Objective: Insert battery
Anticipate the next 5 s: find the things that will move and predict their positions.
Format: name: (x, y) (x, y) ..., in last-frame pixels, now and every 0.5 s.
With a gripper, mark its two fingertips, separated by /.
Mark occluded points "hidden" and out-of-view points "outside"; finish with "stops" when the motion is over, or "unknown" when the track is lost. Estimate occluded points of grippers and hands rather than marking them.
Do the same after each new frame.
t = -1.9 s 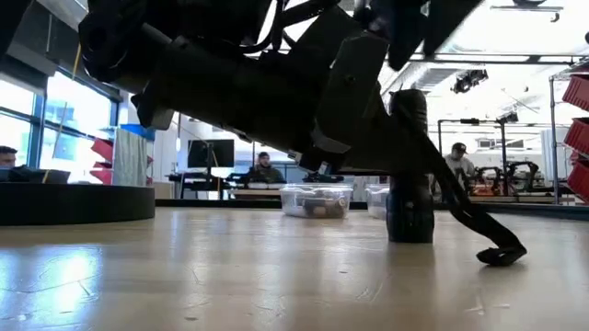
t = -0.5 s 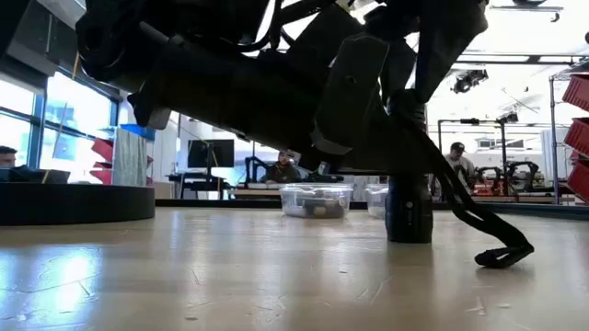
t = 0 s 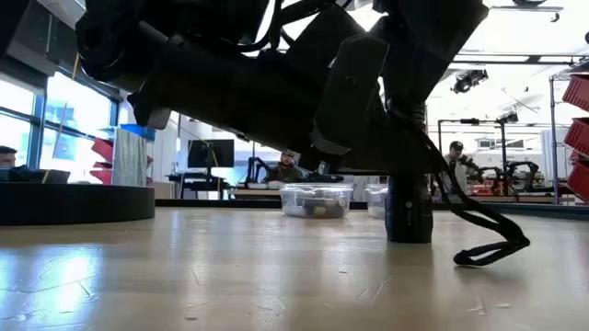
right gripper: (412, 104)/(399, 108) (400, 105)/(411, 108) (405, 100)/(409, 101) (409, 94)/(406, 95) (432, 83)/(394, 85) (437, 89)/(378, 93) (429, 102)/(384, 105) (422, 110)/(389, 112) (410, 108)/(401, 111) (393, 107)/(416, 111) (408, 87)/(407, 97)

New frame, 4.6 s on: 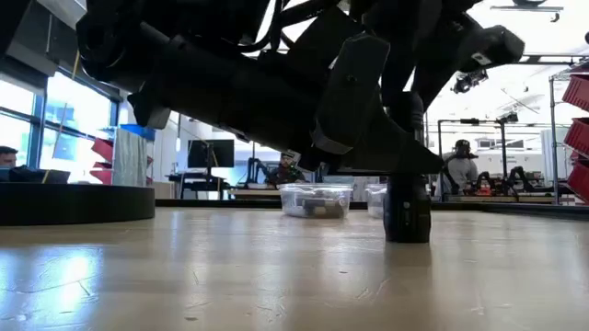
left gripper: (444, 165)/(429, 167) (442, 166)/(427, 168) (440, 166)/(425, 168) (440, 166)/(425, 168) (440, 166)/(425, 168) (440, 166)/(425, 168) (439, 166)/(424, 168) (440, 166)/(425, 168) (441, 166)/(426, 168) (445, 165)/(430, 167) (455, 161)/(439, 164)
right gripper: (389, 107)/(419, 111) (413, 82)/(404, 94) (437, 58)/(389, 76) (430, 71)/(386, 82) (420, 88)/(391, 95) (410, 104)/(397, 109) (396, 103)/(409, 107) (390, 77)/(406, 68) (403, 70)/(385, 76) (429, 76)/(387, 87) (426, 74)/(382, 84)

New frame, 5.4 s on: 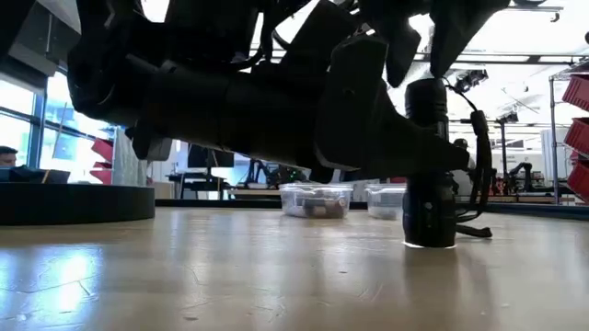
left gripper: (469, 159)/(452, 162) (468, 159)/(451, 162) (467, 159)/(451, 162) (463, 160)/(447, 163) (461, 161)/(445, 164) stops
right gripper: (437, 78)/(395, 87) (441, 90)/(400, 98) (445, 102)/(405, 109) (423, 103)/(420, 107) (422, 99)/(424, 102) (453, 87)/(408, 94) (447, 92)/(388, 93) (448, 110)/(394, 108) (435, 108)/(403, 110) (417, 108)/(418, 110) (403, 95)/(426, 103)

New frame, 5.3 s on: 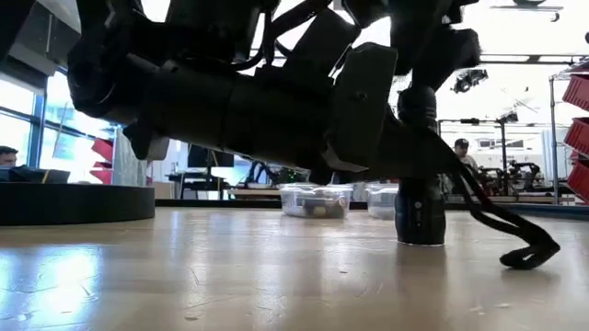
right gripper: (400, 75)/(423, 95) (457, 83)/(391, 88) (435, 85)/(399, 88) (432, 85)/(396, 91) (440, 102)/(395, 106) (431, 112)/(404, 114) (410, 112)/(420, 116) (407, 88)/(431, 99) (417, 78)/(416, 88) (428, 90)/(387, 90) (445, 107)/(394, 111)

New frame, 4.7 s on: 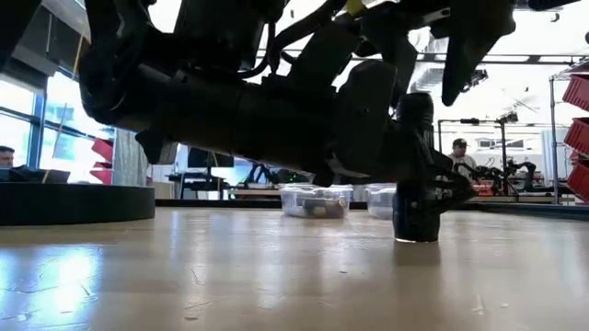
right gripper: (447, 106)/(395, 109) (441, 111)/(396, 114) (433, 111)/(400, 115) (430, 97)/(400, 107) (428, 82)/(401, 100) (426, 82)/(402, 100) (423, 104)/(405, 111) (411, 111)/(415, 114) (398, 105)/(422, 106) (411, 100)/(409, 97) (432, 99)/(394, 105)

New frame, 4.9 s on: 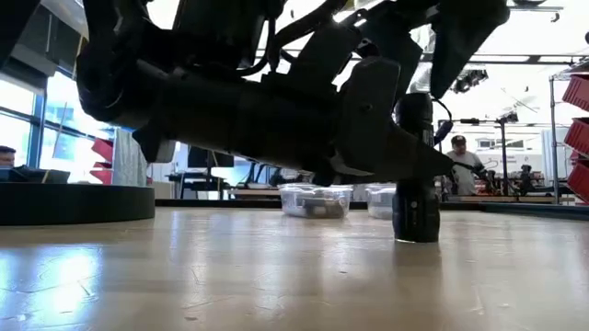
black flashlight with wrist strap: (415, 167) (415, 167) (414, 167) (421, 142) (417, 90) (418, 86) (429, 70) (477, 109) (507, 146) (502, 151) (512, 173)
left gripper: (454, 166)/(438, 168) (454, 166)/(438, 168) (454, 166)/(438, 168) (456, 134)/(440, 139) (452, 77)/(436, 87) (453, 71)/(437, 81) (446, 65)/(426, 76) (419, 98)/(401, 105) (430, 116)/(412, 121) (475, 99)/(457, 108) (491, 116)/(472, 121)
right gripper: (436, 99)/(394, 106) (417, 96)/(395, 104) (400, 72)/(399, 72) (424, 32)/(433, 30) (421, 55)/(414, 63) (398, 40)/(393, 52) (406, 40)/(401, 49) (458, 102)/(444, 98) (491, 152)/(469, 138) (483, 150)/(461, 137) (494, 175)/(470, 163)

